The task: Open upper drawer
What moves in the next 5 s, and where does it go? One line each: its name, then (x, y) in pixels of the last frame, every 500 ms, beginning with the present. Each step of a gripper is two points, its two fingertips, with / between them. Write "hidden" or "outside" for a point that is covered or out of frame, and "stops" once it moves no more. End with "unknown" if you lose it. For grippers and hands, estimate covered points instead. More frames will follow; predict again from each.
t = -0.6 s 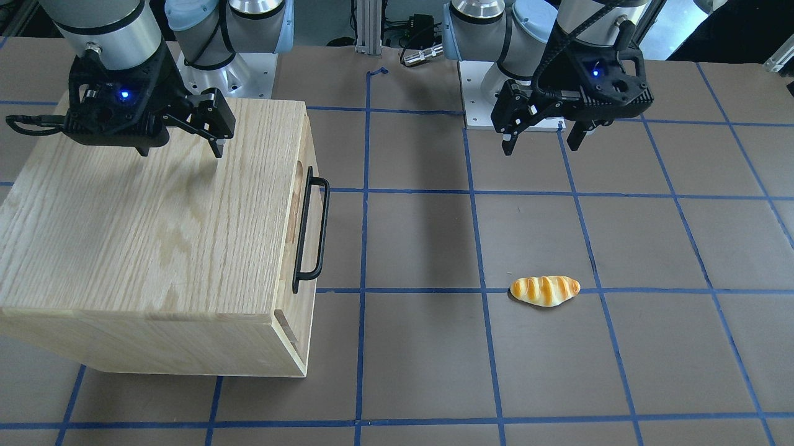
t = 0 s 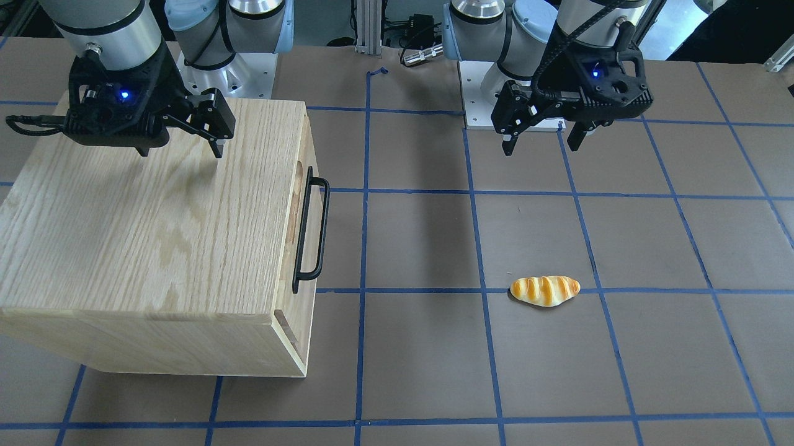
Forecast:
wooden upper drawer with black handle: (213, 234) (213, 234) (213, 234) (213, 234) (213, 234) (213, 234) (213, 234) (248, 234) (303, 235) (359, 235) (370, 236)
robot's left gripper: (572, 142)/(510, 149) (570, 142)/(509, 149) (568, 145)/(507, 151) (517, 172)/(457, 170) (422, 205)/(366, 194) (386, 221)/(332, 207) (374, 232)/(322, 217) (405, 237)/(353, 223) (468, 243)/(416, 234) (524, 238)/(472, 235) (551, 208)/(495, 208)

